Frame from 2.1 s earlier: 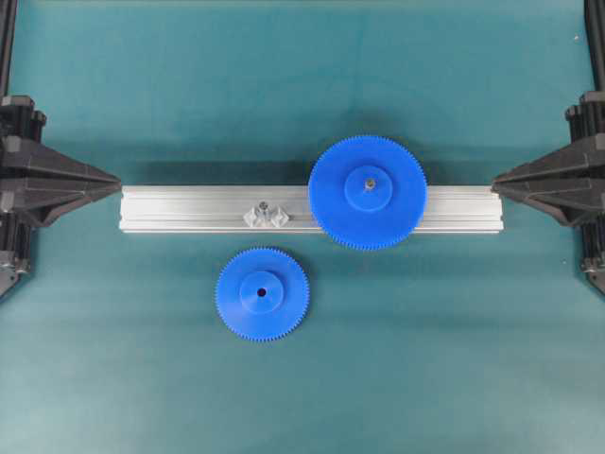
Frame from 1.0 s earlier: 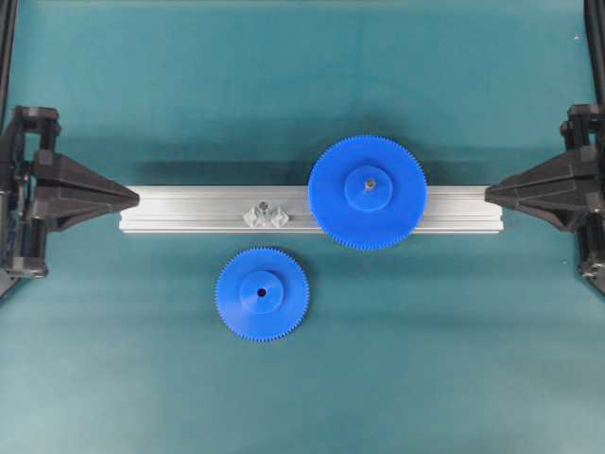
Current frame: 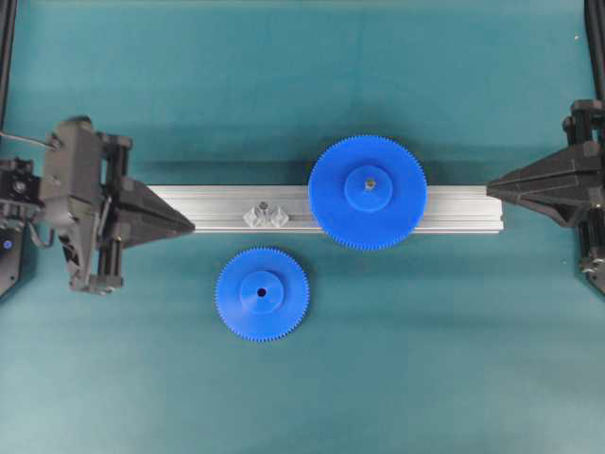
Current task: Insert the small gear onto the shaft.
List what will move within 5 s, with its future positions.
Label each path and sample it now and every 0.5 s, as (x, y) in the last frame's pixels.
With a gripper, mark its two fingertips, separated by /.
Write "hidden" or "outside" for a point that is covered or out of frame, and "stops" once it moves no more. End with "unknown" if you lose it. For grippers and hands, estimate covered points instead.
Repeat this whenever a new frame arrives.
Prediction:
robot's left gripper: (191, 224)/(190, 228) (217, 249)/(217, 254) (238, 263)/(238, 267) (260, 281)/(259, 285) (266, 285)/(266, 289) (263, 286)/(262, 290) (265, 288)/(264, 292) (264, 291)/(264, 295) (262, 290)/(261, 295) (272, 286)/(269, 303) (270, 263)/(263, 325)

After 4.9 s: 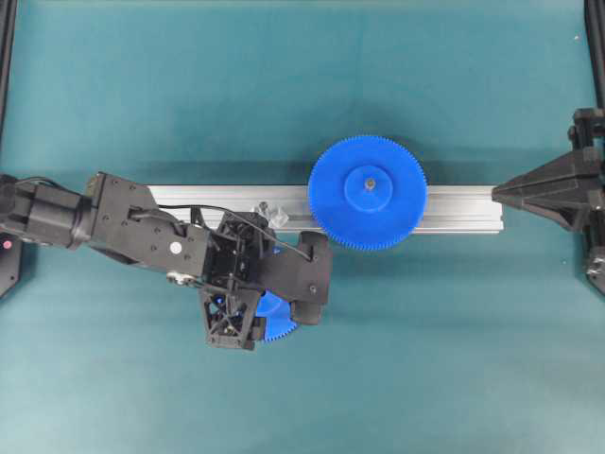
small blue gear: (262, 294) (262, 294) (262, 294) (262, 294) (262, 294) (263, 294) (261, 294) (258, 293) (258, 281) (260, 267) (260, 246)
robot's left gripper: (271, 263)/(263, 325) (272, 264)/(264, 326) (271, 265)/(264, 326) (271, 265)/(264, 326) (271, 265)/(264, 326) (269, 271)/(264, 317) (269, 271)/(264, 317) (265, 270)/(260, 316) (265, 266)/(259, 314) (259, 251)/(254, 302) (265, 215)/(261, 267)

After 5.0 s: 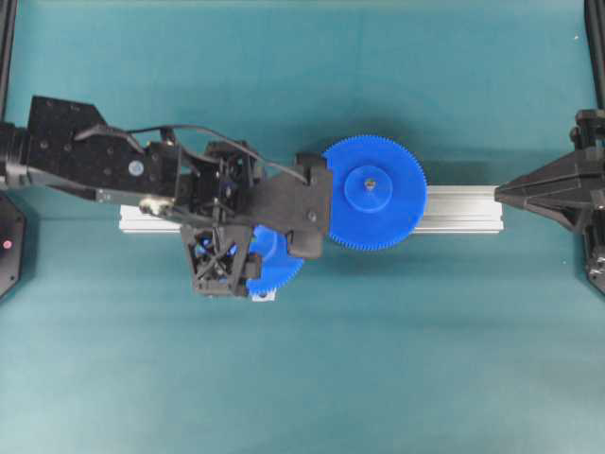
small blue gear: (260, 246) (261, 228) (264, 217) (267, 211) stops
robot's left gripper: (265, 215)/(261, 268) (266, 193)/(263, 245) (271, 182)/(270, 233) (274, 180)/(272, 230) (271, 183)/(270, 231) (272, 177)/(270, 225) (272, 177)/(270, 225) (272, 177)/(269, 225) (272, 176)/(268, 224) (276, 161)/(272, 223) (275, 161)/(270, 223)

